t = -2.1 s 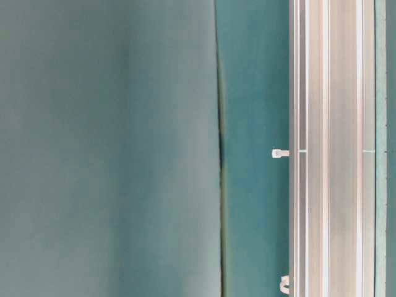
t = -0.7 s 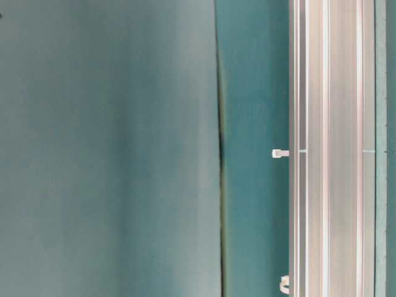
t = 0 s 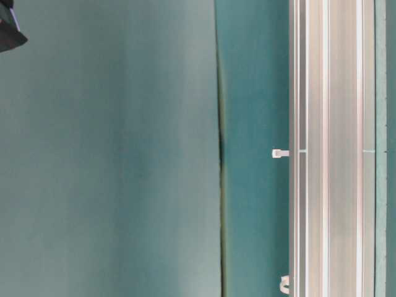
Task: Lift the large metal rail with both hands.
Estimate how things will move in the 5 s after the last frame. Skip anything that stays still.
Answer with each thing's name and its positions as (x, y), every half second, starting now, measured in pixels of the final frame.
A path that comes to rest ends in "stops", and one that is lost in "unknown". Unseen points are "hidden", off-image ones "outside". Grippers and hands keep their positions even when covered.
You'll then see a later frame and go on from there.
large aluminium rail: (332, 150) (332, 150) (332, 150) (332, 150) (332, 150) (332, 150) (313, 152) (240, 154) (140, 153) (56, 150) (15, 150)

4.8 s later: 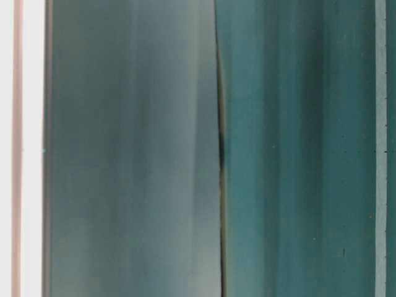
large aluminium rail: (15, 150) hidden hidden hidden (34, 155) (101, 155) (207, 155) (283, 152) (312, 150) (321, 150) (329, 150)

